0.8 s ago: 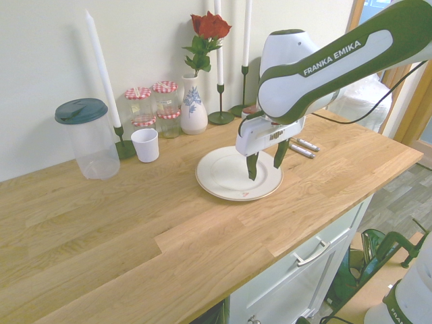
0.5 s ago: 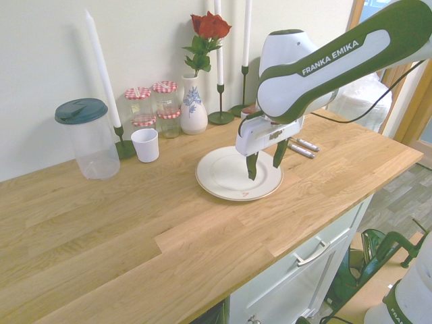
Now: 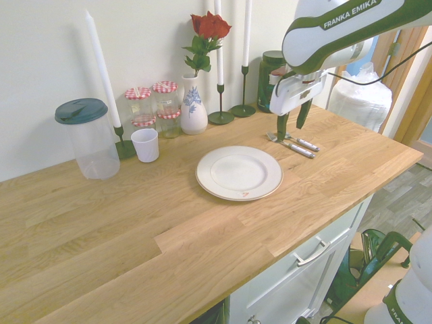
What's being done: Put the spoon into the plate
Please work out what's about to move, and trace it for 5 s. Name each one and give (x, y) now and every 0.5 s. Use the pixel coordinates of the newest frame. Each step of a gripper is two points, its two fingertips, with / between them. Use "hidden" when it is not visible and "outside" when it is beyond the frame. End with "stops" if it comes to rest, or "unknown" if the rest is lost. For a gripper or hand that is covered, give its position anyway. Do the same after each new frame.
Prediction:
spoon with white handle: (299, 140) (299, 140) (299, 140) (299, 140) (299, 140) (299, 140) (300, 140) (304, 125) (284, 138) (263, 154) (242, 170)
robot gripper: (281, 140)/(299, 129) (304, 140)/(321, 130) (307, 144)/(322, 134) (308, 148)/(322, 139) (307, 150)/(317, 141) (305, 149)/(311, 144) (306, 148)/(311, 144) (310, 132)/(315, 129) (289, 146)/(295, 143) (267, 163)/(273, 159) (245, 180)/(251, 176)

